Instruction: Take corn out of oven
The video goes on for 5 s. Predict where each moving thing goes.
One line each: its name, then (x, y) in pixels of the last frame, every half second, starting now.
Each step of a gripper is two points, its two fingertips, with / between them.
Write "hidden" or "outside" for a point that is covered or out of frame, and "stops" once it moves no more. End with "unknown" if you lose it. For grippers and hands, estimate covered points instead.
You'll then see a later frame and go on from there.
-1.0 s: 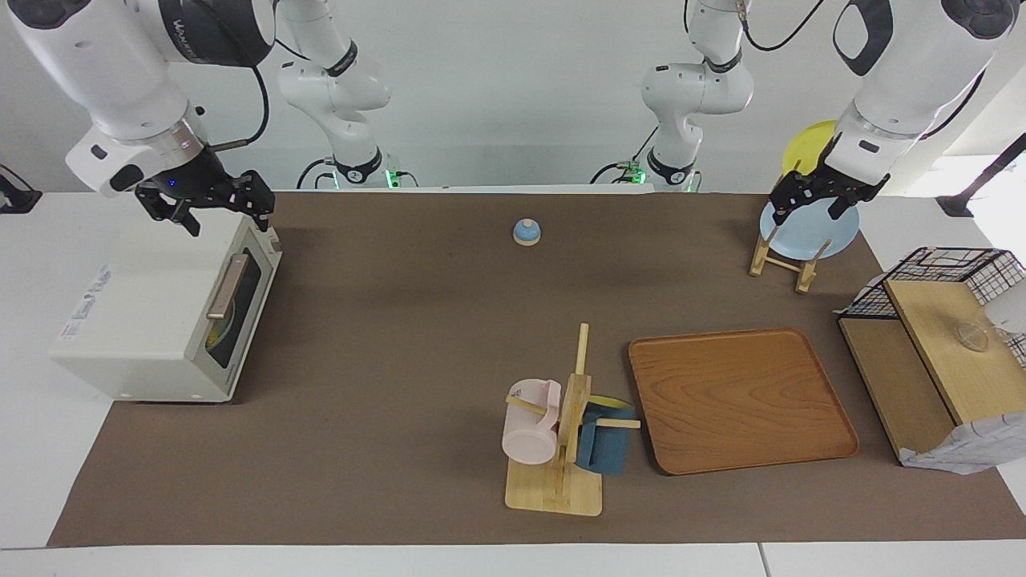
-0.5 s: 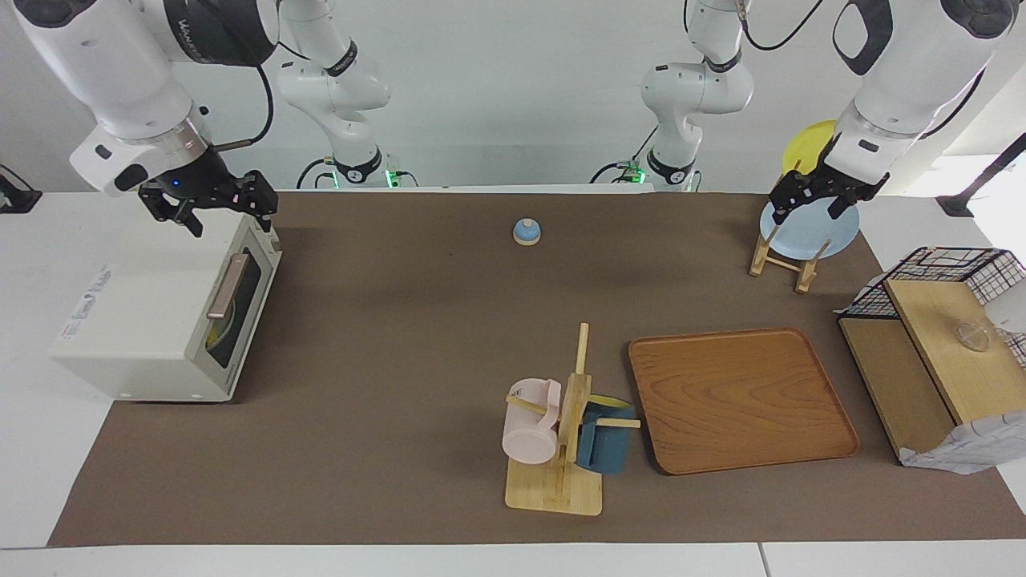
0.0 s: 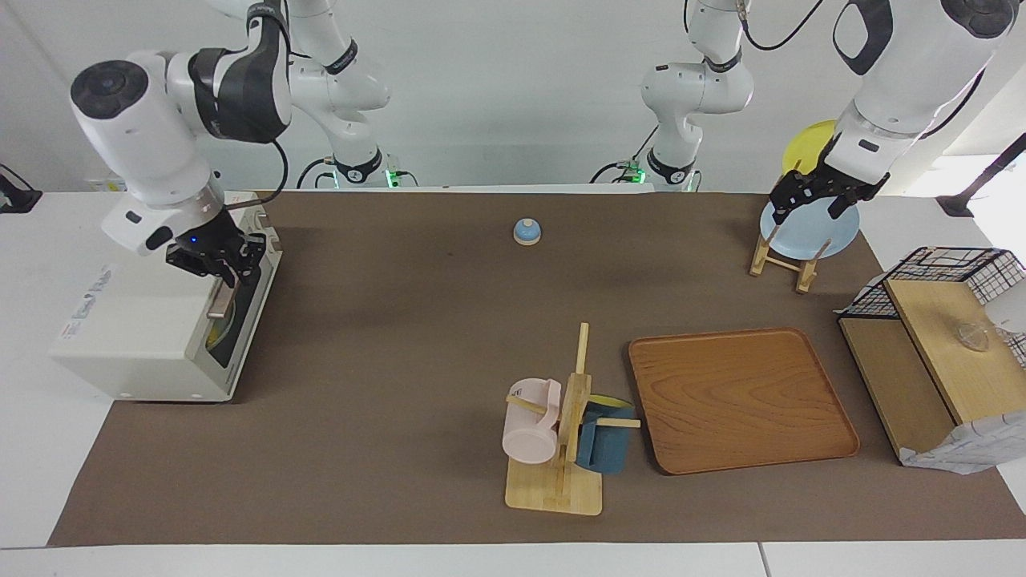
oven door with glass window: (234, 308) (234, 308) (238, 309) (274, 321) (290, 332) stops
light green plate: (236, 324) (236, 324) (236, 324) (236, 324) (236, 324) (238, 325) (243, 328) (293, 317) (404, 287) (527, 292) (542, 308)
yellow corn cob: (240, 313) (240, 313) (240, 313) (240, 313) (240, 313) (240, 318) (242, 326) (290, 316) (396, 292) (524, 292) (539, 306)
robot's right gripper: (230, 283)/(248, 280) (236, 291)/(237, 291) (243, 292)/(243, 292) (332, 335)/(333, 335) (362, 353)/(363, 353) (294, 321)/(326, 319) (277, 318)/(306, 316) (311, 317)/(314, 316) (445, 280)/(446, 280) (566, 285)/(567, 285) (583, 303)/(594, 303)

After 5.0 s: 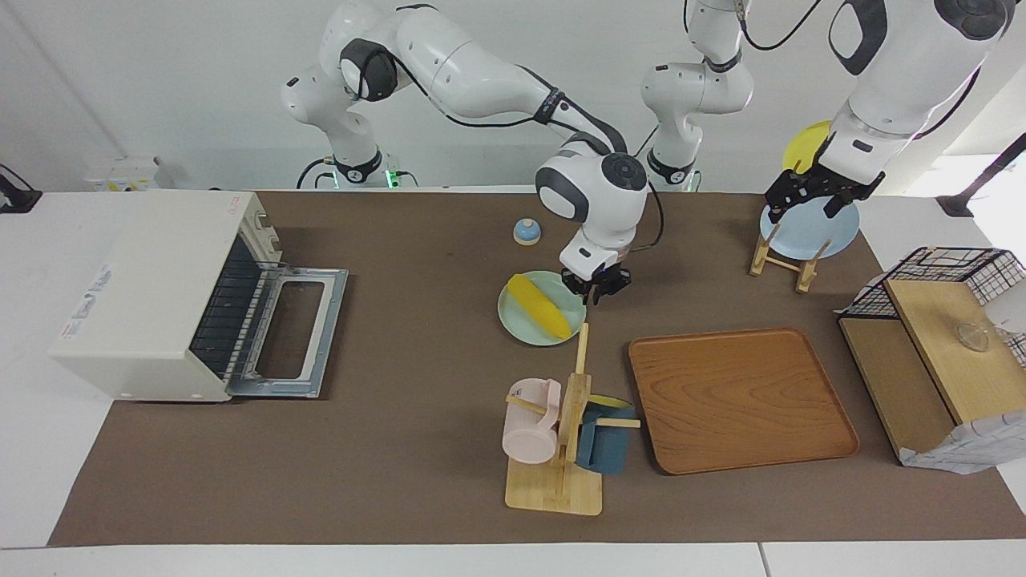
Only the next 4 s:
oven door with glass window: (290, 332) (290, 332) (290, 332) (290, 332) (282, 326) (263, 314) (234, 308) stops
yellow corn cob: (539, 306) (541, 303) (543, 301) (543, 301) (543, 301) (543, 301) (542, 306) (649, 322) (721, 378)
robot's left gripper: (776, 218)/(828, 212) (685, 259)/(726, 247) (617, 281)/(653, 266) (617, 281)/(653, 266) (586, 292)/(618, 273) (558, 327)/(589, 304) (527, 319)/(548, 302) (635, 334)/(653, 324) (718, 389)/(732, 386)
robot's right gripper: (583, 303)/(594, 303) (477, 324)/(495, 324) (387, 355)/(388, 355) (344, 356)/(345, 356) (330, 351)/(331, 351) (285, 326)/(285, 326) (226, 307)/(245, 303) (192, 236)/(256, 227) (200, 215)/(263, 209)

